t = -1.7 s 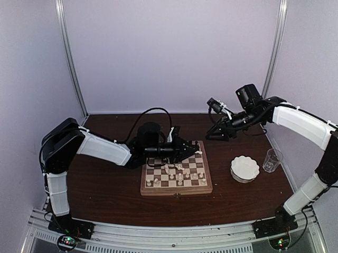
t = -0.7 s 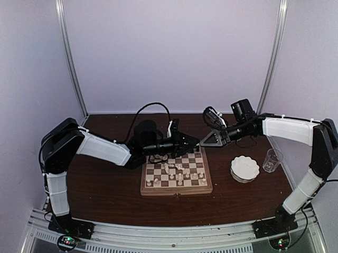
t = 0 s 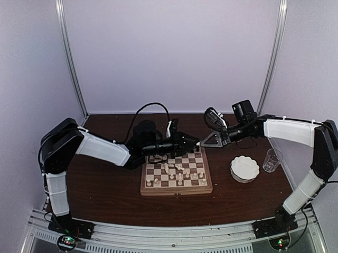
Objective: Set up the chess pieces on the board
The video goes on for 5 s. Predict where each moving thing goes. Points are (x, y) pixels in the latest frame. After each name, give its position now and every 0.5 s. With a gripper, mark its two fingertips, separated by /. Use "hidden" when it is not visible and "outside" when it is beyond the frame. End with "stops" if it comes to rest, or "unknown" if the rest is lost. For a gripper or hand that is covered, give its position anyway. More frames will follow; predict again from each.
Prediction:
white chess pawn: (199, 144) (199, 145) hidden (163, 172) (163, 173) (164, 175) (164, 175) (164, 176) (164, 176) (164, 176) hidden
robot's left gripper: (197, 143)/(198, 140) (162, 127)/(168, 123) (133, 126)/(142, 127) (122, 127)/(131, 126) (117, 123)/(125, 120) stops
robot's right gripper: (201, 145)/(201, 145) (206, 140)/(206, 140) (194, 157)/(194, 155) (171, 163)/(170, 161) (167, 169)/(166, 167) (168, 173)/(167, 171) (168, 175)/(168, 173) (168, 176)/(168, 175) (168, 177)/(167, 174) (167, 178)/(166, 173) (164, 177)/(164, 173)

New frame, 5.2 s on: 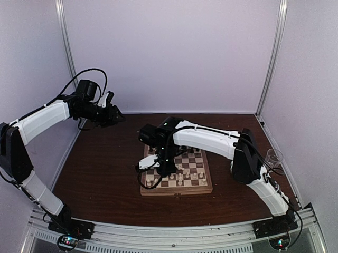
white chess pawn: (178, 166) (178, 166) (178, 166) (178, 166) (178, 166) (178, 166) (178, 166) (178, 166) (178, 166) (179, 163) (185, 142)
white chess pawn: (181, 169) (181, 169) (181, 169) (181, 169) (181, 169) (181, 169) (181, 169) (181, 169) (181, 169) (182, 166) (188, 144)
robot's left gripper: (118, 123)/(125, 119) (118, 123)/(125, 119) (119, 122)/(126, 119) (120, 122)/(127, 119) (124, 123)/(130, 120) (122, 121)/(128, 119) (116, 118)/(124, 116) (118, 119)/(125, 117) (118, 119)/(125, 117) (124, 119)/(131, 117) (155, 140)/(161, 142)
robot's right gripper: (164, 176)/(164, 174) (165, 177)/(165, 175) (166, 178)/(166, 175) (165, 169)/(164, 162) (190, 157)/(191, 150) (192, 151)/(194, 144) (184, 162)/(185, 156) (184, 166)/(185, 160) (183, 171)/(183, 166) (183, 165)/(183, 163) (189, 146)/(189, 144)

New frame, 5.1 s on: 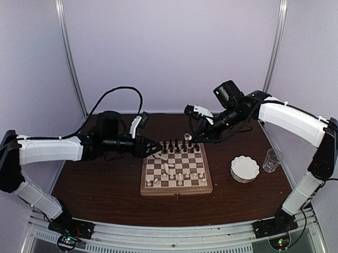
white chess pawn: (187, 137) (185, 132) (184, 128) (184, 127) (183, 126) (175, 130) (162, 142) (161, 147) (178, 153) (189, 155) (193, 156)
white chess pawn: (190, 138) (189, 134) (187, 130) (188, 129) (190, 131) (196, 143) (200, 163) stops
robot's left gripper: (157, 144)/(162, 147) (176, 133)/(178, 137) (184, 132)/(184, 136) (185, 129)/(185, 132) (185, 131)/(186, 132) (176, 126)/(177, 127) (158, 147)/(160, 148) (157, 151)/(159, 152) (176, 156)/(177, 156) (187, 161)/(188, 160) (190, 160)/(191, 159)
robot's right gripper: (192, 142)/(192, 140) (190, 138)/(190, 137) (190, 134)/(190, 133) (190, 132)/(190, 131) (191, 133)/(191, 133) (200, 144)/(200, 142) (202, 165)/(202, 163) (201, 163)/(203, 158) (208, 149)/(206, 138) (201, 161)/(196, 148) (196, 160)/(193, 149)

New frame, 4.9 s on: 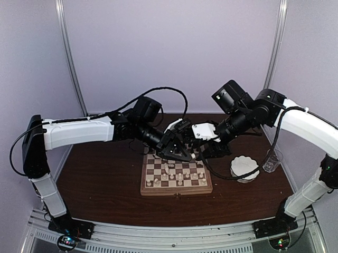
white chess pawn: (193, 156) (193, 156) (191, 151) (187, 146) hidden hidden hidden hidden (157, 175) (157, 178) (157, 178)
robot's left gripper: (190, 160)/(190, 160) (191, 159)/(192, 158) (181, 152)/(185, 151) (180, 140)/(186, 141) (185, 144)/(188, 144) (187, 144)/(188, 144) (165, 151)/(167, 152) (154, 168)/(156, 169) (159, 172)/(160, 174) (158, 175)/(160, 176) (158, 175)/(160, 177)
robot's right gripper: (197, 160)/(193, 148) (194, 160)/(192, 153) (193, 155)/(192, 152) (190, 149)/(190, 146) (189, 148)/(189, 145) (190, 150)/(191, 143) (218, 152)/(220, 142) stops

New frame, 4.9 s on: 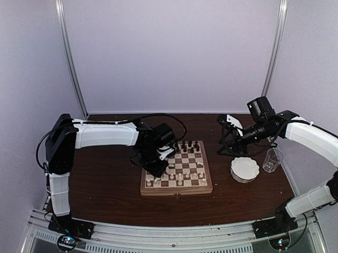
robot's left gripper: (158, 175)/(160, 177) (157, 174)/(160, 176) (156, 171)/(161, 175) (156, 140)/(164, 145) (165, 144)/(176, 147) (166, 146)/(176, 149) (166, 147)/(176, 149) (165, 145)/(175, 147) stops
robot's right gripper: (218, 153)/(219, 143) (218, 153)/(219, 143) (218, 153)/(219, 143) (213, 163)/(214, 156) (205, 168)/(206, 161) (203, 167)/(204, 160) (199, 165)/(199, 160) (196, 165)/(197, 160) (198, 166)/(200, 160) stops

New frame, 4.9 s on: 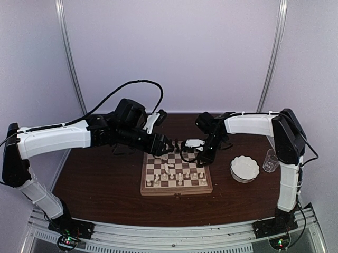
robot's left gripper: (163, 146)/(173, 149) (163, 146)/(173, 149) (163, 154)/(174, 154) (180, 157)/(188, 154) (190, 156)/(195, 152) (194, 155)/(196, 152) (195, 155)/(197, 153) (199, 140)/(200, 138) (200, 133)/(201, 132) stops
robot's right gripper: (200, 166)/(202, 160) (202, 166)/(203, 162) (202, 164)/(203, 162) (200, 157)/(200, 154) (198, 159)/(198, 157) (197, 159)/(198, 157) (197, 158)/(197, 156) (214, 135)/(215, 130) (207, 137)/(207, 134) (206, 134)/(206, 133) (204, 134)/(204, 133)

